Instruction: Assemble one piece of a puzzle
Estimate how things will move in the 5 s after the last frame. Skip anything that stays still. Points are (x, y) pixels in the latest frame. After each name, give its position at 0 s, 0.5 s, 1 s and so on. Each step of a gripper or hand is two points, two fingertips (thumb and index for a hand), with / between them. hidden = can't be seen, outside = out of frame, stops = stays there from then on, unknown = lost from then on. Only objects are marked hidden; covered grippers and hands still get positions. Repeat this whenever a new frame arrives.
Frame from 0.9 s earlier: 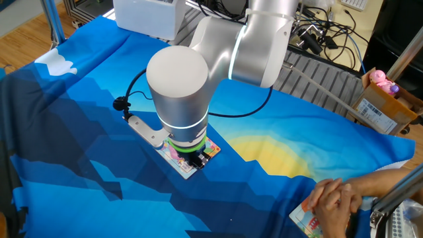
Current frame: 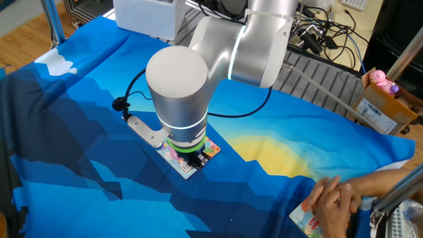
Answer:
hand on the left: (348, 185)/(337, 191) (313, 192)/(293, 191) (225, 186)/(203, 186) (204, 183)/(183, 181) (203, 182)/(183, 180) (214, 184)/(192, 184) (312, 186)/(295, 182) (338, 192)/(323, 187) stops
hand on the right: (324, 204)/(309, 206) (339, 204)/(303, 198) (331, 206)/(304, 208) (330, 206)/(304, 210) (330, 206)/(304, 210) (330, 206)/(304, 210) (326, 204)/(305, 203) (330, 200)/(317, 196) stops

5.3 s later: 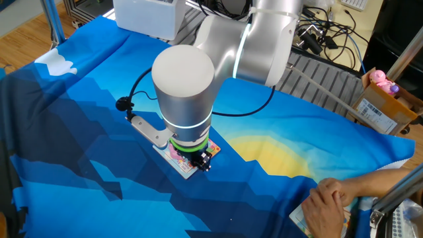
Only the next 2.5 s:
hand on the left: (336, 193)/(322, 187) (336, 193)/(322, 187) (336, 193)/(322, 188) (336, 193)/(322, 188) (335, 193)/(320, 187) (329, 192)/(313, 188)
hand on the right: (330, 200)/(317, 194) (330, 200)/(317, 194) (330, 200)/(317, 194) (330, 200)/(317, 194) (327, 198)/(316, 193) (320, 193)/(309, 190)
gripper: (199, 167)/(186, 157) (197, 166)/(187, 159) (191, 165)/(191, 165) (191, 163)/(191, 163) (191, 158)/(187, 155) (186, 151)/(170, 140)

